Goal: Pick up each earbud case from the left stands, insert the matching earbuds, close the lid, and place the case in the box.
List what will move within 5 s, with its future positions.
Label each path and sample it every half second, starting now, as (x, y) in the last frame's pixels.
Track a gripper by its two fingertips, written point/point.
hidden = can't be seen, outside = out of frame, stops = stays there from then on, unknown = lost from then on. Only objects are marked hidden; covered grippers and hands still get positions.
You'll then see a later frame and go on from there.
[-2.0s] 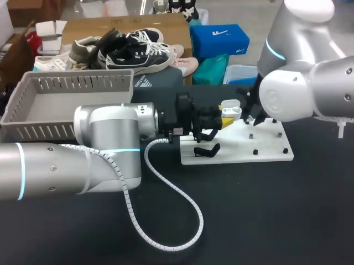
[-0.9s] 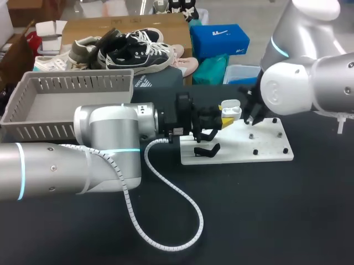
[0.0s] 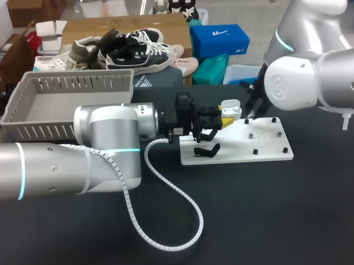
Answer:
white earbud: (251, 114) (263, 113) (271, 113) (259, 116) (246, 114) (232, 110) (227, 109) (227, 109) (227, 110) stops
robot's right gripper: (249, 116)/(254, 118) (262, 115)/(267, 116) (274, 119)/(279, 118) (265, 119)/(269, 117) (249, 117)/(253, 114) (236, 111)/(240, 108) (233, 109)/(237, 106) (231, 107)/(234, 104) (231, 109)/(235, 105) (229, 110)/(233, 107) (229, 111)/(232, 107)

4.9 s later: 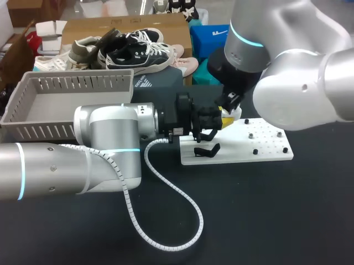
robot's right gripper: (229, 111)/(232, 107) (229, 111)/(232, 107) (229, 111)/(232, 108) (227, 112)/(233, 107) (227, 109)/(234, 103) (229, 92)/(235, 88) (226, 96)/(233, 92) (231, 97)/(238, 94) (233, 99)/(241, 95) (235, 101)/(242, 97) (251, 95)/(259, 92)

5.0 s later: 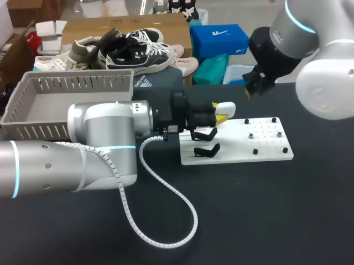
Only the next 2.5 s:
white earbud case: (225, 111) (185, 104) (132, 100) (107, 103) (105, 110) (102, 117)
robot's left gripper: (225, 110)/(227, 117) (187, 101)/(190, 109) (130, 100)/(134, 107) (91, 103)/(96, 109) (89, 103)/(94, 107) (92, 92)/(102, 102)
robot's right gripper: (251, 95)/(259, 92) (265, 102)/(275, 100) (262, 104)/(271, 102) (257, 107)/(267, 105) (256, 113)/(266, 110) (254, 111)/(264, 109)

